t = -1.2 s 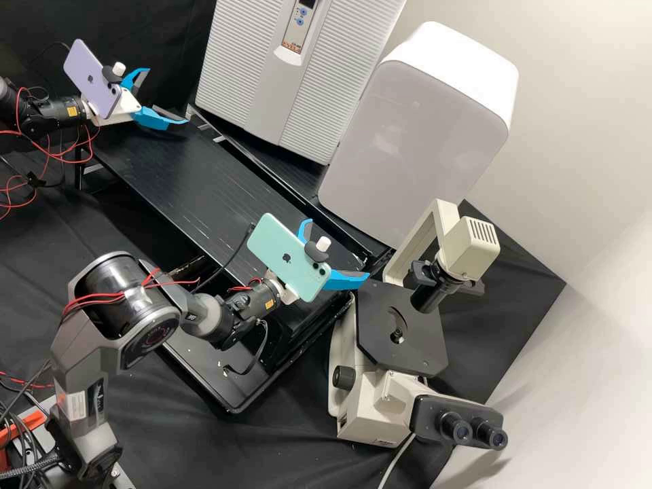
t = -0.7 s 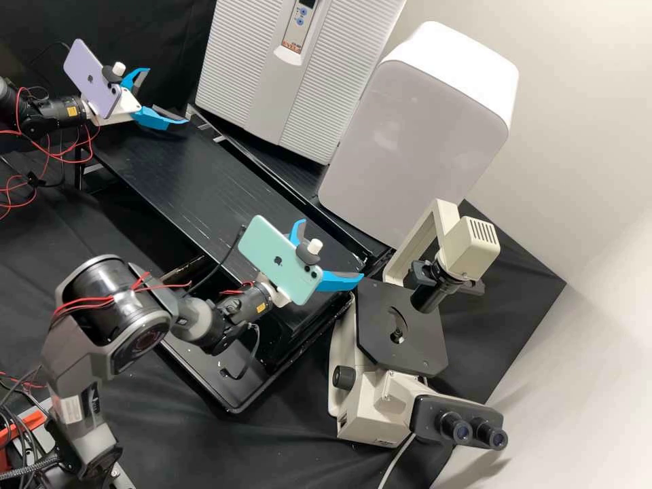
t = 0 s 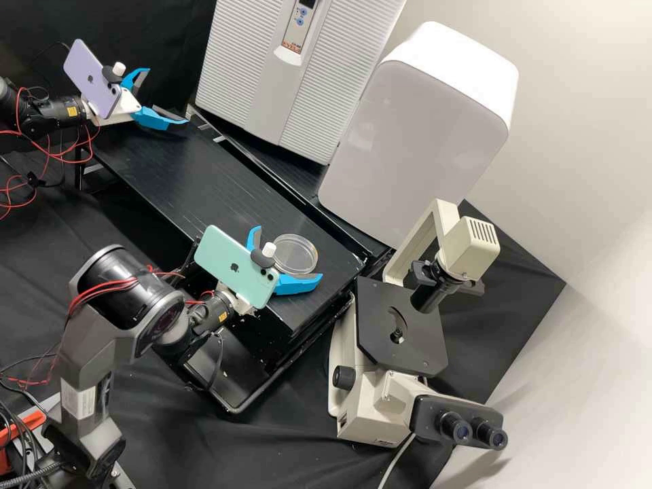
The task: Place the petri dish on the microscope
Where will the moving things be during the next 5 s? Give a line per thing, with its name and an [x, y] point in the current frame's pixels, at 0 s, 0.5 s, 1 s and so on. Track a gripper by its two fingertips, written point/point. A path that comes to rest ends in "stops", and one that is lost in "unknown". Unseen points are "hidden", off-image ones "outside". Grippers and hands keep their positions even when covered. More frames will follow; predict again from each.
clear petri dish: [293, 255] [294, 254] [294, 253] [294, 253] [302, 259] [330, 287] [350, 304] [379, 315] [397, 325] stops
right gripper: [261, 226]/[323, 274] [266, 227]/[324, 270] [271, 228]/[324, 265] [276, 228]/[324, 261] [285, 234]/[332, 268] [318, 257]/[360, 302] [339, 272]/[379, 320] [368, 283]/[408, 332] [388, 293]/[426, 345] stops

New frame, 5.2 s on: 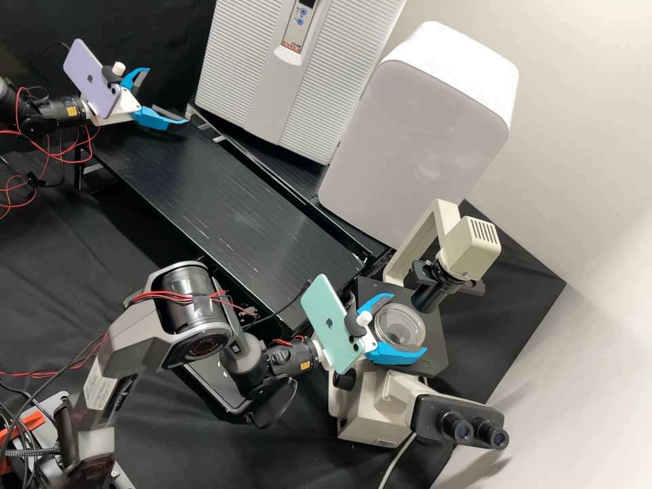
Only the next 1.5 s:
right gripper: [393, 294]/[427, 348] [394, 294]/[428, 350] [377, 284]/[423, 348] [352, 290]/[400, 364]

